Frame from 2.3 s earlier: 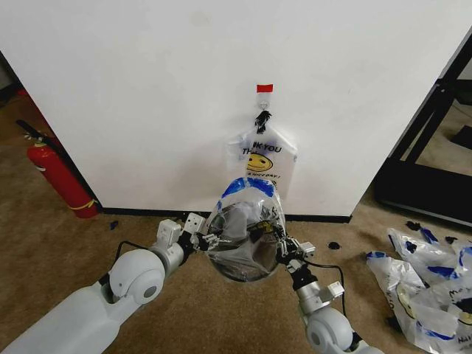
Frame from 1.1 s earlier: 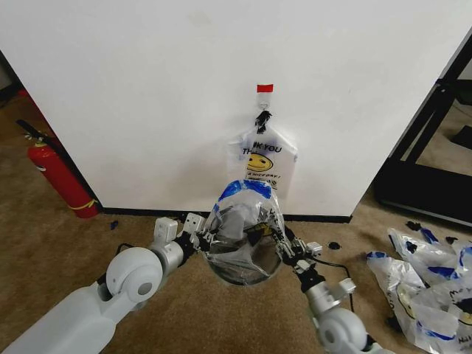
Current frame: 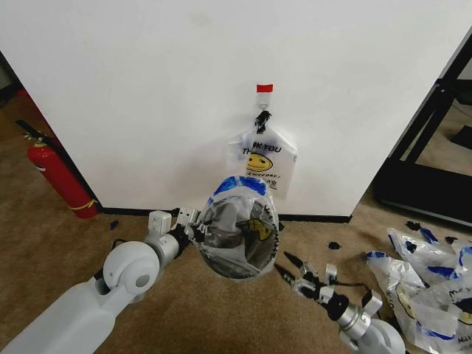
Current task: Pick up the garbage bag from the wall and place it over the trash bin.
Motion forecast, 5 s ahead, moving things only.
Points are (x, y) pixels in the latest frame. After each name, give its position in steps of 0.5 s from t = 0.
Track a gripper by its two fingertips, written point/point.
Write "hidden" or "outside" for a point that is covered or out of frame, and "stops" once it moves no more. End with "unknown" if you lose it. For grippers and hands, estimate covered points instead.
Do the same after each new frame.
clear plastic garbage bag with blue handles: (239, 228) (245, 232) (248, 233) (249, 234) (255, 238) (257, 240) (252, 249) (250, 261) (262, 270) (274, 279) (262, 267)
red and black trash bin: (238, 237) (244, 242) (247, 244) (249, 244) (255, 246) (256, 248) (251, 258) (249, 272) (261, 280) (273, 288) (261, 276)
robot's left gripper: (207, 221)/(209, 221) (215, 224)/(216, 225) (216, 223)/(218, 224) (218, 223)/(219, 223) (223, 224)/(225, 224) (229, 225)/(231, 226) (215, 225)/(217, 226) (227, 241)/(228, 242) (234, 244)/(235, 245) (248, 249)/(249, 250) (240, 239)/(241, 240)
robot's right gripper: (285, 255)/(278, 268) (292, 219)/(286, 226) (288, 213)/(283, 216) (286, 217)/(286, 217) (293, 217)/(292, 217) (292, 217)/(292, 218) (305, 216)/(300, 222) (304, 195)/(292, 206) (299, 210)/(289, 224) (295, 207)/(280, 216) (296, 205)/(282, 214)

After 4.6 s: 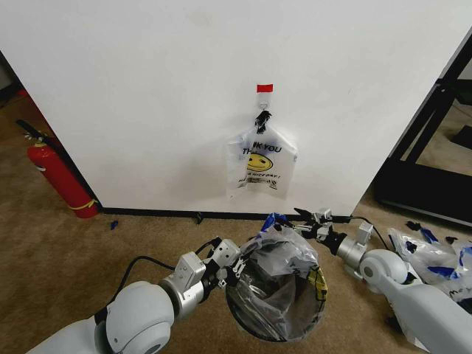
clear plastic garbage bag with blue handles: (277, 280) (253, 259) (237, 245) (237, 245) (239, 248) (238, 248) (241, 248) (244, 249) (246, 250) stops
red and black trash bin: (275, 290) (253, 268) (236, 255) (236, 257) stops
robot's left gripper: (249, 250)/(251, 251) (229, 232)/(230, 233) (205, 229)/(207, 229) (212, 228)/(213, 229) (216, 230)/(217, 231) (213, 229)/(214, 230) (218, 231)/(220, 232) (219, 226)/(220, 227) (223, 225)/(224, 226) (230, 229)/(231, 230) (229, 230)/(230, 231)
robot's right gripper: (294, 209)/(280, 217) (300, 200)/(285, 208) (278, 229)/(256, 239) (254, 249)/(242, 262) (247, 247)/(246, 248) (249, 249)/(249, 249) (246, 242)/(246, 242) (238, 240)/(238, 240) (232, 235)/(232, 235) (225, 228)/(225, 228) (215, 241)/(215, 241)

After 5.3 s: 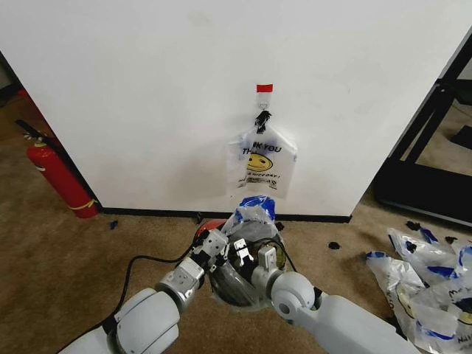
clear plastic garbage bag with blue handles: (248, 254) (247, 253) (247, 253) (244, 254) (240, 255) (235, 255) (243, 261) (254, 268) (262, 278) (262, 280) (242, 266)
red and black trash bin: (240, 261) (241, 261) (242, 261) (240, 262) (236, 262) (234, 263) (241, 269) (251, 275) (259, 280) (260, 282) (240, 271)
robot's left gripper: (229, 225)/(231, 226) (231, 222)/(232, 223) (230, 223)/(232, 224) (230, 227)/(231, 228) (225, 228)/(227, 229) (217, 228)/(218, 229) (221, 228)/(223, 229) (234, 233)/(235, 235) (246, 238)/(248, 239) (248, 236)/(249, 237) (224, 231)/(225, 232)
robot's right gripper: (214, 250)/(214, 250) (221, 243)/(221, 243) (233, 234)/(233, 234) (226, 235)/(226, 235) (229, 247)/(229, 248) (260, 224)/(260, 224) (275, 196)/(270, 200) (273, 194)/(261, 205) (271, 202)/(259, 212) (267, 211)/(258, 224) (279, 192)/(265, 201)

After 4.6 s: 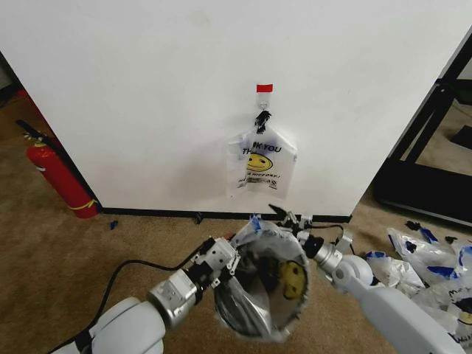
clear plastic garbage bag with blue handles: (262, 280) (237, 263) (233, 247) (237, 242) (240, 239) (242, 238) (244, 237) (252, 233) (263, 226) (267, 223) (266, 222)
red and black trash bin: (260, 282) (235, 268) (232, 253) (235, 249) (236, 246) (239, 244) (242, 243) (250, 237) (260, 229) (263, 226) (262, 225)
robot's left gripper: (242, 233)/(243, 234) (221, 230)/(222, 231) (212, 217)/(213, 217) (215, 214)/(216, 215) (222, 212)/(223, 213) (219, 211)/(225, 215) (221, 210)/(241, 229) (189, 223)/(218, 233) (212, 231)/(229, 258) (214, 232)/(230, 256) (225, 239)/(231, 248)
robot's right gripper: (269, 204)/(259, 216) (282, 193)/(268, 202) (277, 235)/(257, 244) (272, 243)/(255, 250) (266, 241)/(260, 242) (263, 238)/(263, 238) (267, 236)/(267, 236) (280, 232)/(280, 232) (289, 229)/(289, 229) stops

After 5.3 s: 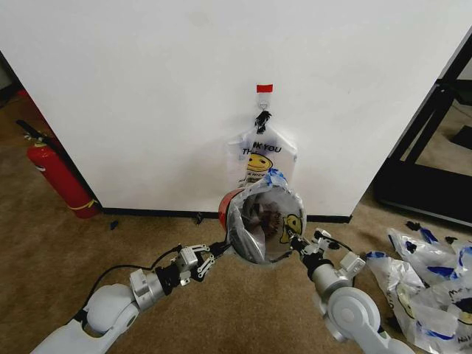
clear plastic garbage bag with blue handles: (266, 221) (263, 224) (260, 227) (263, 222) (265, 221) (265, 220) (265, 219) (265, 219) (263, 218) (261, 224) (251, 232)
red and black trash bin: (262, 224) (259, 227) (257, 230) (260, 225) (262, 223) (262, 222) (263, 221) (261, 221) (259, 221) (258, 226) (248, 236)
robot's left gripper: (228, 245)/(228, 245) (225, 246)/(225, 246) (213, 242)/(213, 242) (213, 250)/(216, 257) (215, 239)/(226, 260) (220, 237)/(230, 250) (226, 245)/(227, 246) (227, 244)/(227, 244) (219, 242)/(219, 242) (212, 236)/(212, 236) (195, 182)/(205, 190)
robot's right gripper: (288, 225)/(288, 225) (289, 224)/(289, 224) (285, 230)/(285, 230) (288, 225)/(288, 225) (289, 224)/(289, 224) (289, 223)/(289, 223) (289, 222)/(289, 222) (288, 222)/(288, 222) (287, 221)/(287, 221) (285, 225)/(285, 224) (278, 228)/(278, 228)

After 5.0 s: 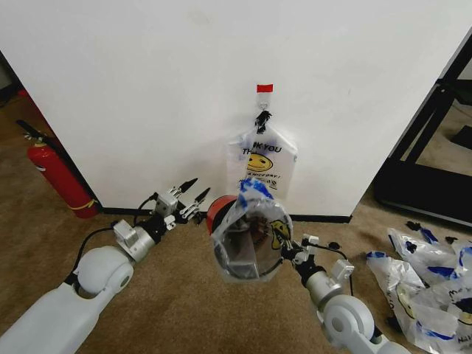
clear plastic garbage bag with blue handles: (251, 232) (252, 237) (251, 237) (250, 236) (250, 235) (246, 235) (243, 233) (244, 234) (235, 253) (232, 267) (232, 275)
red and black trash bin: (248, 236) (249, 237) (247, 237) (246, 236) (246, 235) (242, 237) (239, 235) (240, 237) (231, 256) (227, 269) (224, 275)
robot's left gripper: (195, 182)/(205, 190) (212, 195)/(233, 204) (224, 204)/(243, 208) (234, 205)/(242, 207) (234, 203)/(234, 203) (224, 198)/(224, 198) (222, 199)/(222, 199) (214, 187)/(226, 191) (223, 189)/(240, 213) (217, 187)/(232, 210) (214, 192)/(227, 216)
robot's right gripper: (278, 228)/(278, 228) (277, 227)/(277, 227) (275, 226)/(275, 226) (274, 226)/(274, 226) (275, 225)/(275, 225) (272, 226)/(272, 226) (269, 226)/(269, 226) (270, 228)/(270, 228) (261, 239)/(261, 239) (258, 246)/(258, 246) (256, 248)/(256, 248)

